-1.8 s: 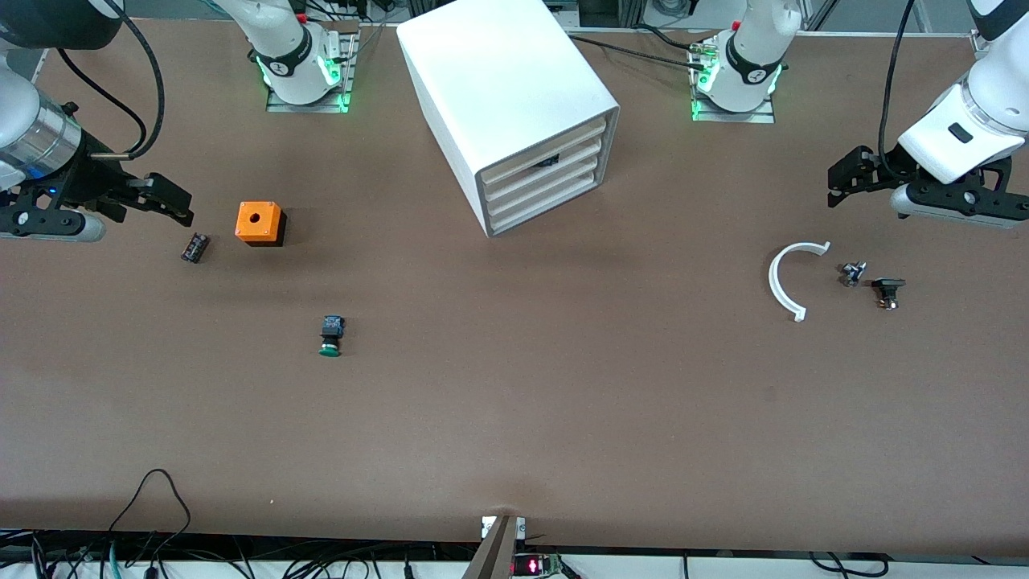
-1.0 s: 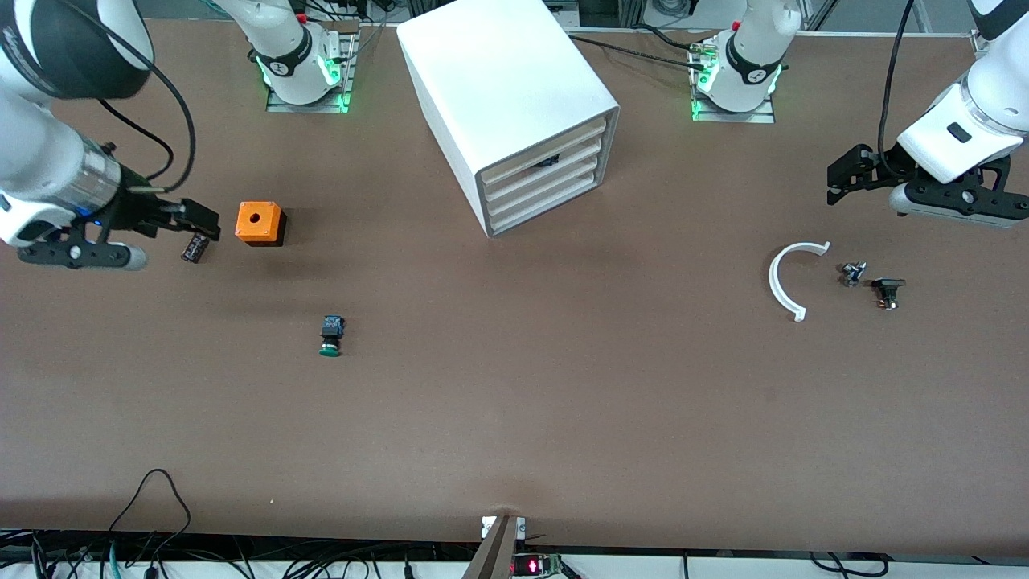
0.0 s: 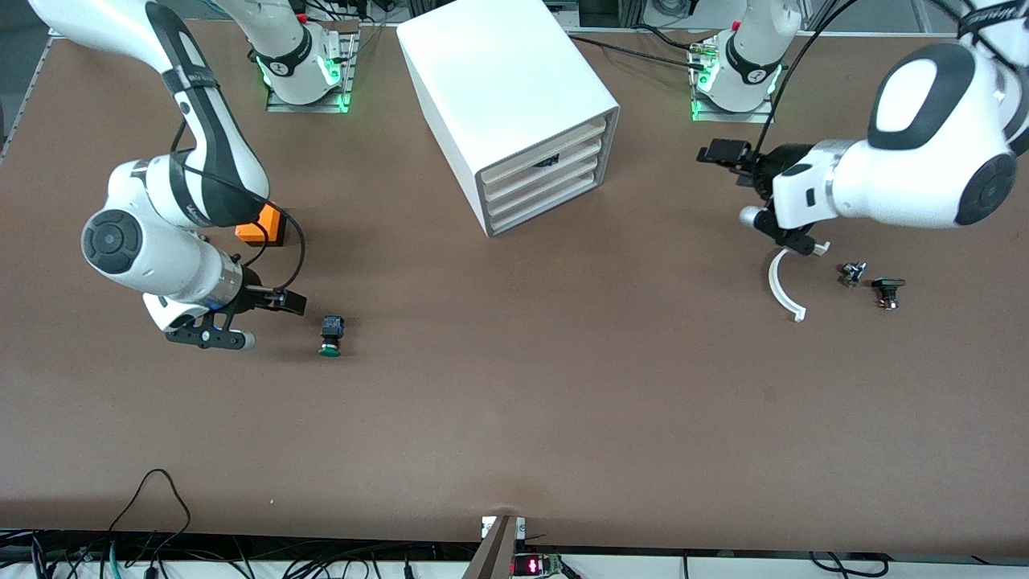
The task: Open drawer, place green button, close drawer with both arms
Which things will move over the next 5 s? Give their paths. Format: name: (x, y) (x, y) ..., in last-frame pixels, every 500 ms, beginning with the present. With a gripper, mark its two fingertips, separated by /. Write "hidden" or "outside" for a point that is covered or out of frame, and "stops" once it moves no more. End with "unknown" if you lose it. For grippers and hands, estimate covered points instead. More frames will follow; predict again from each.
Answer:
green push button: (331, 335) (331, 335) (331, 335) (331, 335) (331, 335) (330, 336) (338, 336) (386, 321) (433, 306) (483, 283) (536, 245)
white drawer: (529, 154) (529, 154) (529, 154) (529, 154) (529, 154) (531, 158) (536, 169) (546, 188) (556, 207) (563, 220) (563, 220)
robot's left gripper: (698, 157)/(733, 179) (637, 184)/(654, 213) (610, 192)/(619, 218) (578, 182)/(584, 202) (563, 170)/(568, 188) (561, 174)/(561, 178) (576, 197)/(576, 202) (594, 229)/(595, 233) (606, 249)/(609, 257) (628, 245)/(636, 269) (682, 246)/(706, 268)
robot's right gripper: (255, 305)/(300, 311) (298, 325)/(340, 328) (300, 333)/(342, 335) (311, 338)/(352, 339) (307, 339)/(346, 341) (321, 340)/(338, 341) (313, 344)/(331, 345) (338, 339)/(355, 344) (408, 322)/(425, 331) (476, 281)/(492, 292) (529, 237)/(542, 251)

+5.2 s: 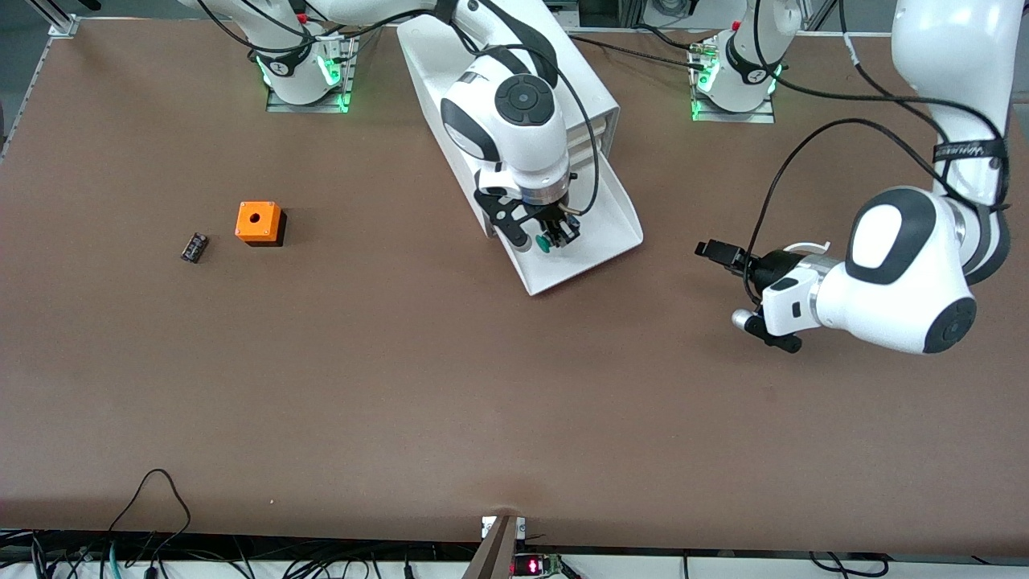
green push button: (555, 233) (571, 242) (572, 246) (572, 250) (572, 254) (572, 254) (572, 254) (571, 253) (570, 253) (562, 240) (546, 211)
white drawer: (563, 220) (563, 220) (563, 220) (563, 220) (563, 220) (563, 220) (563, 220) (562, 220) (561, 219) (554, 206) (540, 177)
robot's left gripper: (697, 248)/(730, 267) (749, 245)/(803, 267) (793, 271)/(857, 291) (795, 275)/(861, 294) (791, 275)/(857, 293) (723, 312)/(779, 315) (637, 307)/(686, 299) (592, 297)/(633, 285) (581, 282)/(621, 269) (573, 270)/(612, 258) (551, 233)/(591, 224)
robot's right gripper: (545, 229)/(557, 243) (566, 237)/(575, 252) (566, 239)/(575, 253) (554, 250)/(571, 278) (496, 286)/(518, 325) (404, 306)/(433, 345) (297, 304)/(340, 329) (216, 282)/(268, 294) (176, 253)/(234, 259) (161, 220)/(221, 224) (157, 219)/(218, 224)

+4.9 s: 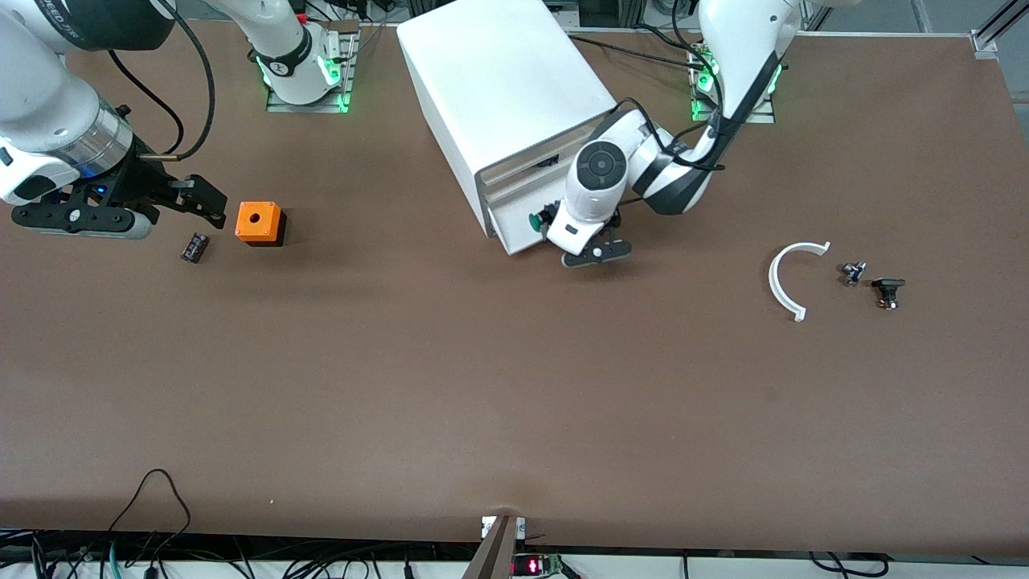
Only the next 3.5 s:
green push button: (548, 216) (535, 193) hidden hidden hidden hidden hidden hidden
white drawer: (542, 182) (532, 160) stops
robot's left gripper: (556, 239)/(596, 230) (537, 216)/(577, 206) (531, 205)/(571, 195) (530, 206)/(569, 196) (575, 221)/(622, 216) (682, 229)/(740, 232) (842, 220)/(906, 228) (843, 208)/(908, 215)
robot's right gripper: (158, 219)/(218, 224) (156, 220)/(218, 224) (143, 220)/(206, 225) (104, 203)/(174, 206) (141, 230)/(205, 232) (139, 233)/(203, 235) (123, 232)/(187, 236) (123, 232)/(188, 235)

